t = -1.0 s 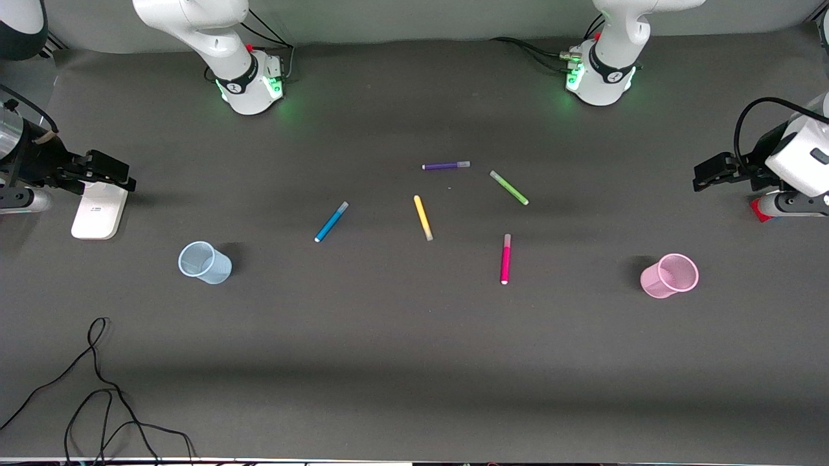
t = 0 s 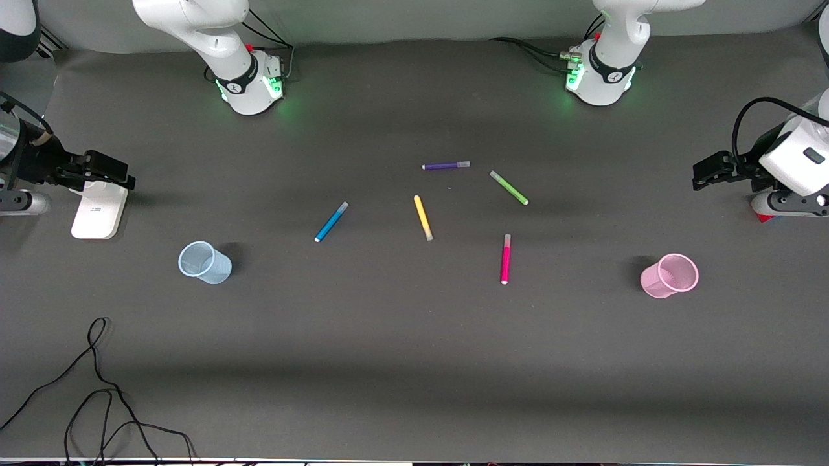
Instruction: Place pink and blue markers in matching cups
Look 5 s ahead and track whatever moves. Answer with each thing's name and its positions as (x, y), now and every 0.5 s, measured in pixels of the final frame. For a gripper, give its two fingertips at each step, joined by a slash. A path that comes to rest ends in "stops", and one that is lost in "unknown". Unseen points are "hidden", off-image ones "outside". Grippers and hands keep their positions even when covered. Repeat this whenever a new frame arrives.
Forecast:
blue marker: (332, 221) (332, 221) (332, 221) (332, 221) (332, 221) (332, 221) (332, 221) (332, 221) (308, 234) (227, 231) (169, 244)
pink marker: (505, 259) (505, 259) (505, 259) (505, 259) (505, 259) (505, 259) (505, 259) (505, 259) (505, 259) (507, 259) (541, 258)
robot's left gripper: (696, 186)/(750, 188) (694, 187)/(748, 189) (647, 183)/(699, 192) (561, 177)/(607, 196) (514, 197)/(555, 215) (497, 221)/(532, 236) (492, 228)/(524, 241) (489, 240)/(521, 250) (494, 244)/(520, 252) (506, 248)/(512, 249) (531, 247)/(538, 248)
robot's right gripper: (88, 187)/(134, 186) (159, 195)/(201, 206) (220, 204)/(254, 227) (270, 215)/(297, 241) (298, 225)/(321, 248) (308, 232)/(328, 253) (318, 227)/(336, 244) (319, 229)/(327, 237) (295, 241)/(300, 247) (212, 241)/(218, 249) (136, 248)/(143, 255)

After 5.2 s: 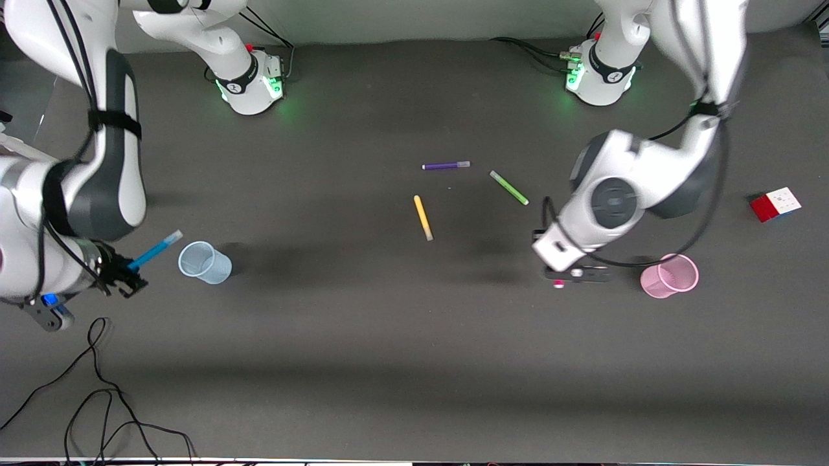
blue marker: (153, 252) (173, 276) (181, 269) (183, 267) (191, 268) (203, 265) stops
pink marker: (558, 258) (682, 229) (692, 235) (689, 246) (686, 249) (678, 252) (672, 267) stops
robot's left gripper: (555, 245)/(562, 245) (674, 215)/(682, 215) (682, 221)/(690, 221) (687, 236)/(694, 235) (682, 237)/(689, 236) (676, 237)/(684, 236) (677, 250)/(713, 245) (711, 252)/(756, 247) (715, 218)/(766, 214) (692, 201)/(746, 201) (697, 200)/(750, 200)
robot's right gripper: (131, 266)/(138, 273) (150, 286)/(156, 293) (164, 280)/(170, 287) (160, 278)/(165, 285) (155, 276)/(160, 286) (139, 258)/(158, 291) (80, 225)/(113, 255) (61, 189)/(98, 208) (62, 174)/(99, 183) (94, 186)/(135, 190) (105, 198)/(149, 198)

